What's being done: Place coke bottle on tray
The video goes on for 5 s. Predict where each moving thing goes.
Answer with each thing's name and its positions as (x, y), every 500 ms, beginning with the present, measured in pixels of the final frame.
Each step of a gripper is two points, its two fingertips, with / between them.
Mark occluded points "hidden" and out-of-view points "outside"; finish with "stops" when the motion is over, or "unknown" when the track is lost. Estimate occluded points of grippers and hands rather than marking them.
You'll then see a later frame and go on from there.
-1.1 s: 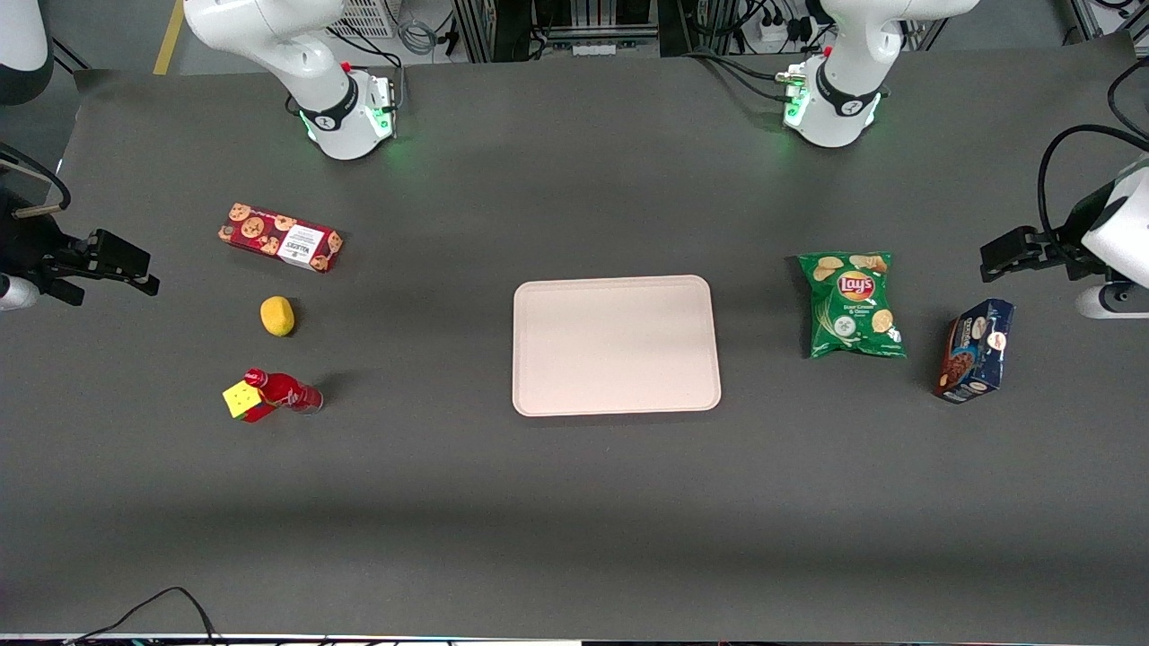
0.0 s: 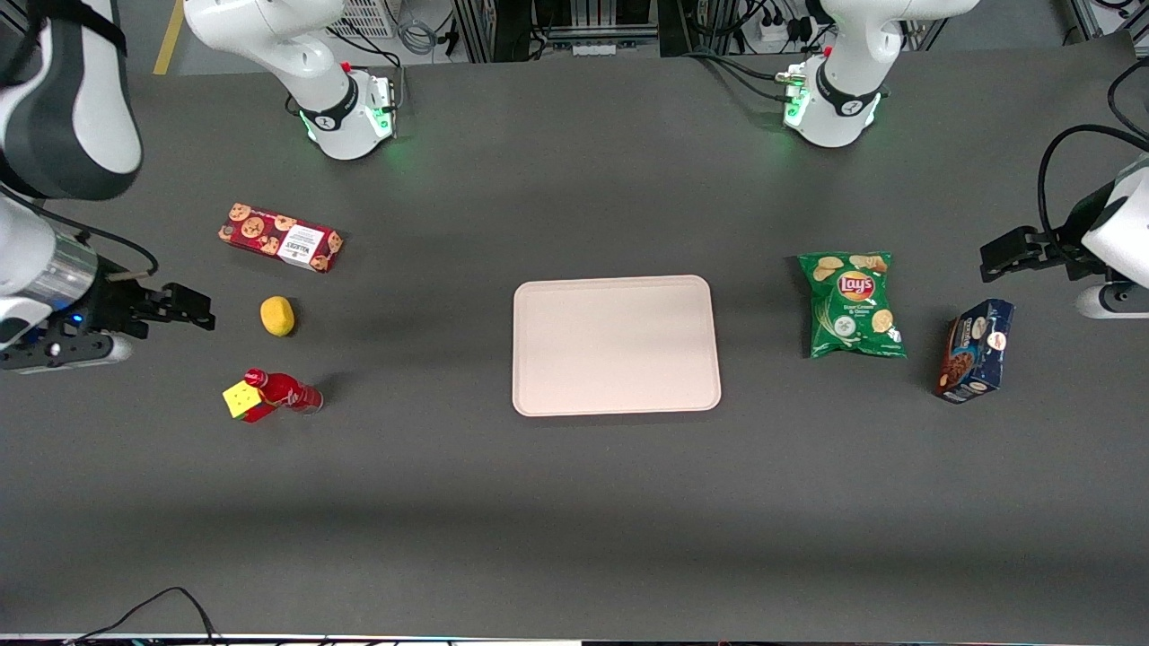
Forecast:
red coke bottle: (287, 391) (287, 391) (287, 391) (287, 391) (287, 391) (287, 391) (277, 391) (273, 343) (355, 309) (469, 323) (523, 352)
gripper: (150, 333)/(211, 326) (199, 364)/(254, 357) (220, 380)/(273, 372) (230, 384)/(282, 376) (249, 385)/(281, 379) (257, 386)/(275, 382) (246, 385)/(265, 381) (213, 333)/(233, 327) (309, 290)/(332, 287) (458, 310)/(480, 310) (516, 348)/(536, 349)

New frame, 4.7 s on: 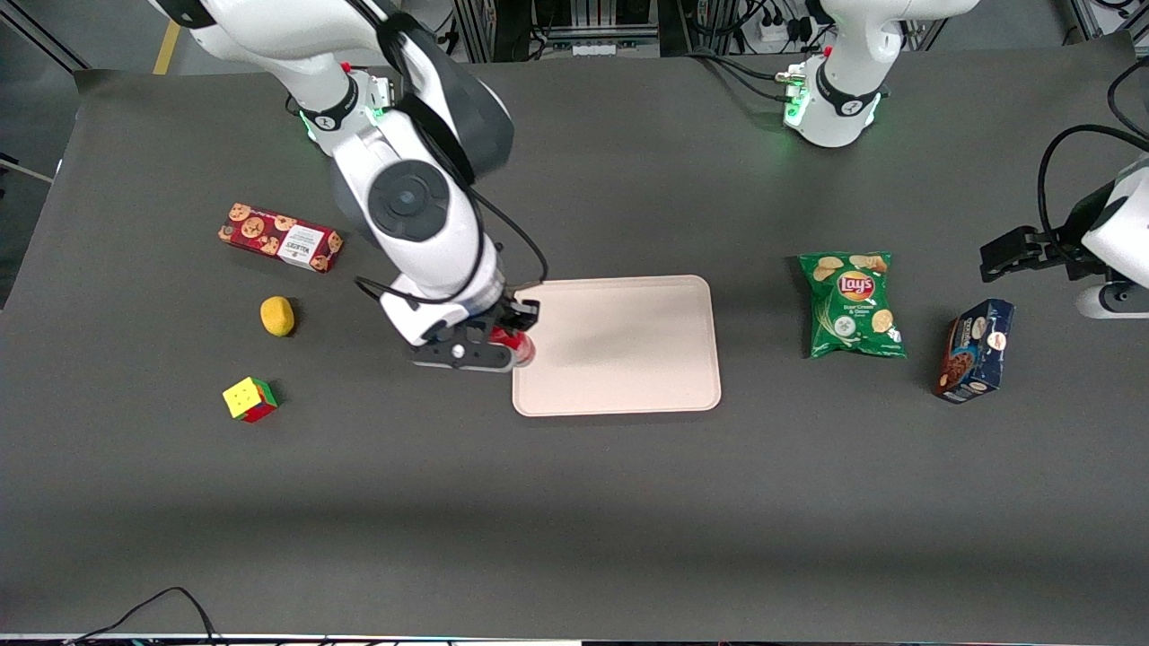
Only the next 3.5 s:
red coke bottle: (510, 341) (531, 359) stops
gripper: (491, 329)/(512, 330) (518, 348)/(538, 349) (518, 347)/(537, 349) (520, 350)/(539, 352) (506, 349)/(553, 353) (412, 351)/(470, 361) (258, 331)/(320, 333) (155, 291)/(215, 288)

